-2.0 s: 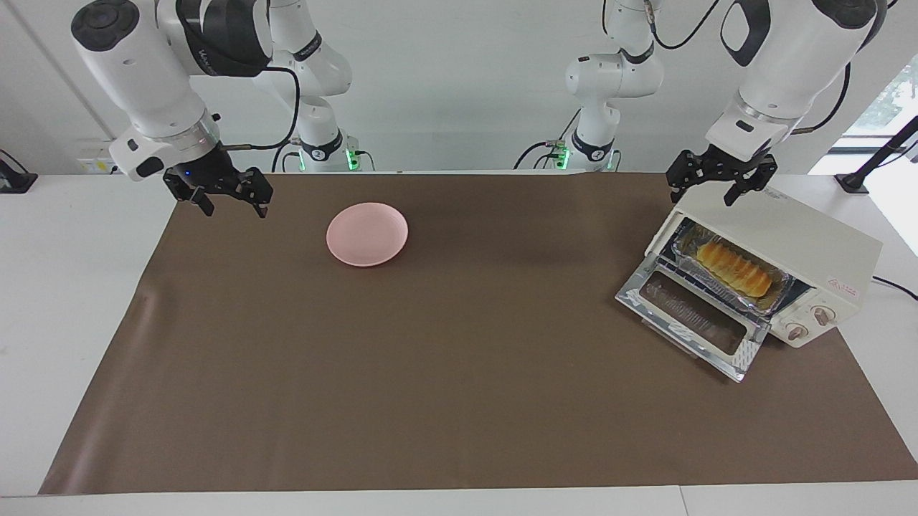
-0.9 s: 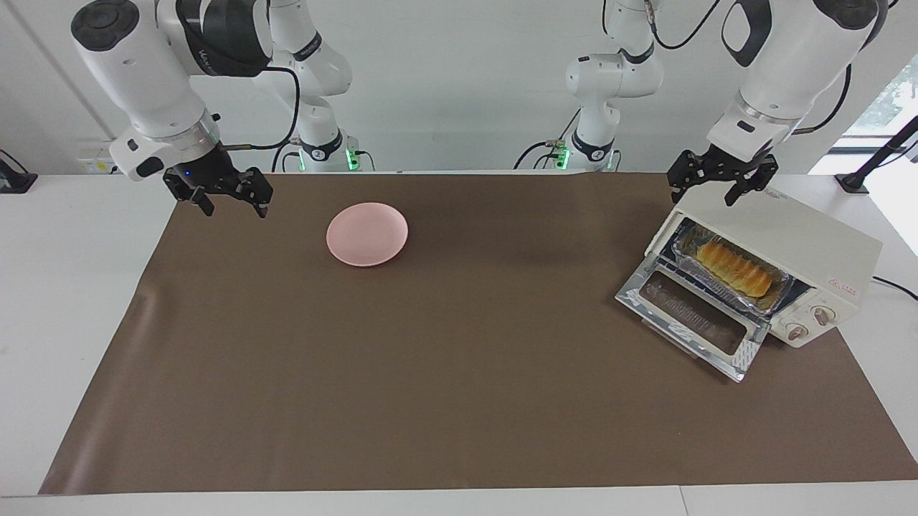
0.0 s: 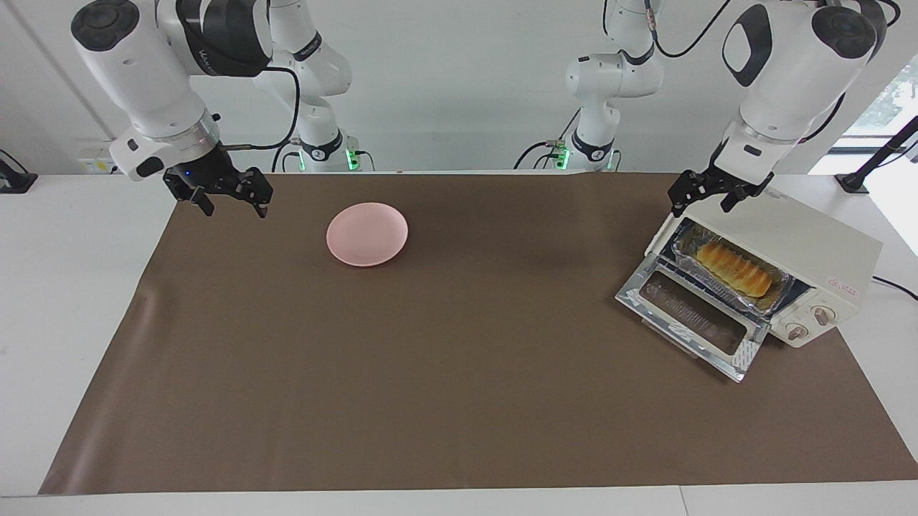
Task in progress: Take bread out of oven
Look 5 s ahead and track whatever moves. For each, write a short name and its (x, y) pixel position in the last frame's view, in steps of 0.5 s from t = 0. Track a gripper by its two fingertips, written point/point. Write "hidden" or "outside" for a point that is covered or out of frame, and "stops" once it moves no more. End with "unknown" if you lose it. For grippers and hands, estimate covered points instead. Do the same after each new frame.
foil tray: (730, 268) (730, 268) (730, 268) (730, 268) (730, 268) (701, 286) (648, 295) (548, 287) (503, 297) (489, 302) (469, 300)
golden ridged bread: (733, 268) hidden (733, 268) (733, 268) (733, 268) (706, 290) (652, 304) (549, 296) (505, 305) (491, 311) (475, 310)
robot's left gripper: (684, 233)/(726, 222) (689, 299)/(722, 272) (694, 307)/(723, 279) (697, 307)/(724, 279) (692, 307)/(711, 286) (704, 302)/(705, 301) (610, 312)/(610, 312) (496, 280)/(497, 280) (465, 301)/(466, 301) (451, 300)/(452, 300) (435, 297)/(452, 299)

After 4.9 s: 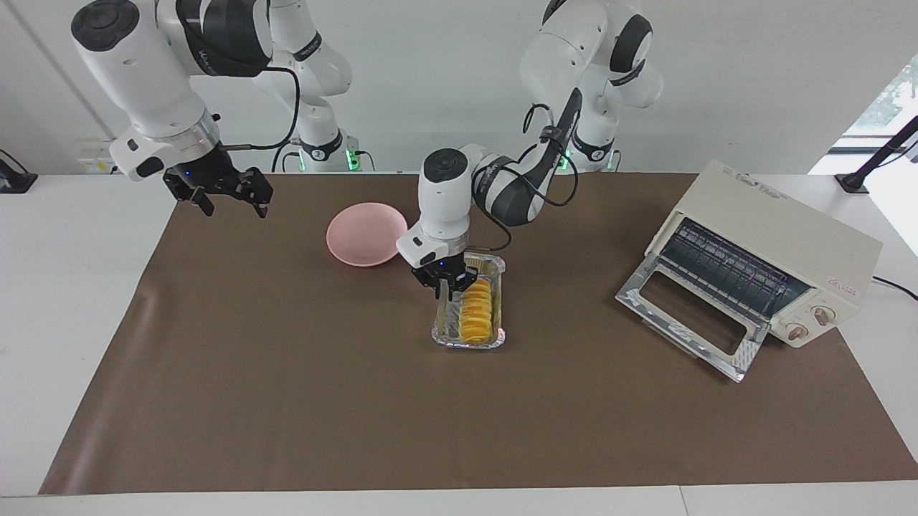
foil tray: (469, 300) (469, 300) (469, 300) (469, 300) (469, 300) (469, 300) (469, 300) (469, 300) (465, 302) (445, 316) (425, 324)
golden ridged bread: (475, 310) (475, 310) (475, 310) (475, 310) (475, 310) (475, 310) (475, 310) (475, 310) (470, 312) (450, 325) (430, 332)
robot's left gripper: (438, 297)/(449, 299) (451, 300)/(493, 302) (603, 274)/(648, 264) (697, 224)/(739, 212) (700, 179)/(742, 170) (700, 183)/(743, 176) (680, 191)/(725, 187) (682, 189)/(726, 184) (681, 183)/(726, 179) stops
robot's right gripper: (213, 212)/(262, 213) (213, 212)/(262, 213) (213, 212)/(262, 213) (213, 211)/(262, 213) (288, 230)/(337, 226) (388, 273)/(431, 271) (416, 282)/(457, 285) (418, 293)/(455, 297) (435, 293)/(451, 295) (429, 302)/(430, 302) (346, 328)/(347, 328)

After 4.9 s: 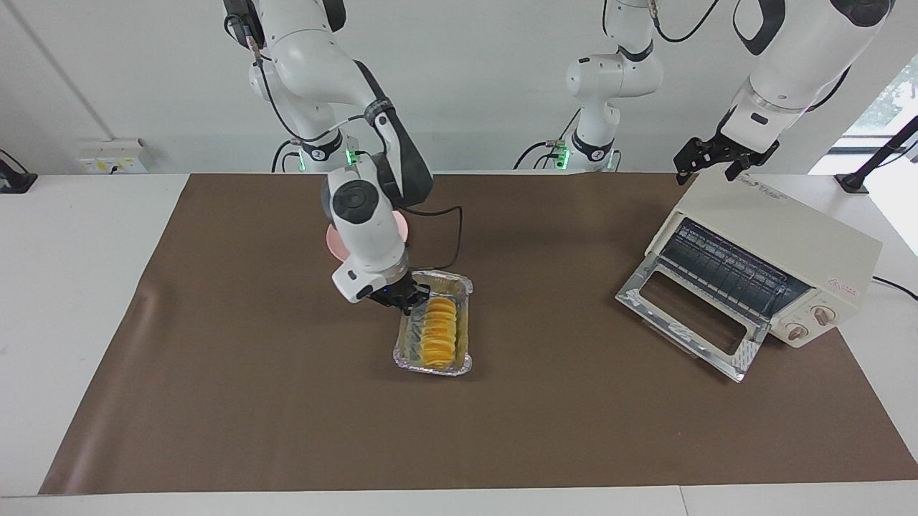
foil tray: (435, 322) (389, 328) (356, 333) stops
golden ridged bread: (439, 331) (397, 336) (366, 340) (366, 340) (366, 340) (366, 340) (364, 343) (351, 329) (340, 301) (364, 234) (367, 240)
robot's right gripper: (367, 324)/(368, 324) (328, 327)/(328, 327) (307, 318)/(338, 311) (341, 319)/(383, 311) (336, 331)/(376, 326) (340, 334)/(376, 331) (354, 334)/(369, 333) (352, 323)/(357, 323) (332, 241)/(336, 241) (361, 209)/(365, 208) (365, 225)/(369, 225)

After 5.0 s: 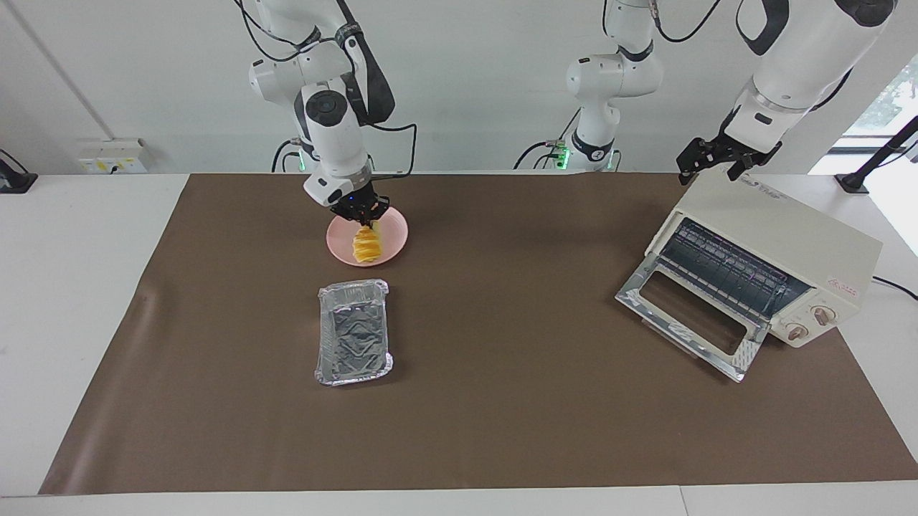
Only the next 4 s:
robot's right gripper: (365, 227)/(369, 226) (366, 232)/(369, 232) (354, 231)/(377, 231) (317, 223)/(359, 225) (268, 183)/(320, 181) (233, 189)/(286, 183) (216, 195)/(269, 191) stops

